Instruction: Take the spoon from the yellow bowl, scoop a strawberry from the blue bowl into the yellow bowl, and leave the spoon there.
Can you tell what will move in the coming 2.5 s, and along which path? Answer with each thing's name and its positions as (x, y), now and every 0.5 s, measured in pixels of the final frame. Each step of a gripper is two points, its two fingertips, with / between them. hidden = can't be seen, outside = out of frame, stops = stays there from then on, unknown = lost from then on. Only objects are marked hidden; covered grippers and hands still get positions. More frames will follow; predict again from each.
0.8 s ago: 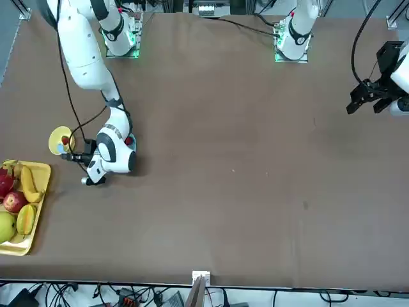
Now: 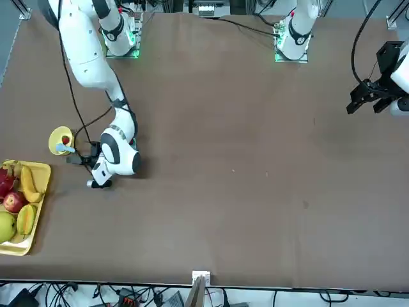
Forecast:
left gripper: (66, 159)/(71, 157) (63, 154)/(72, 151) (60, 149)/(73, 146) (54, 141)/(72, 139) (41, 129)/(62, 129) (27, 116)/(52, 118)

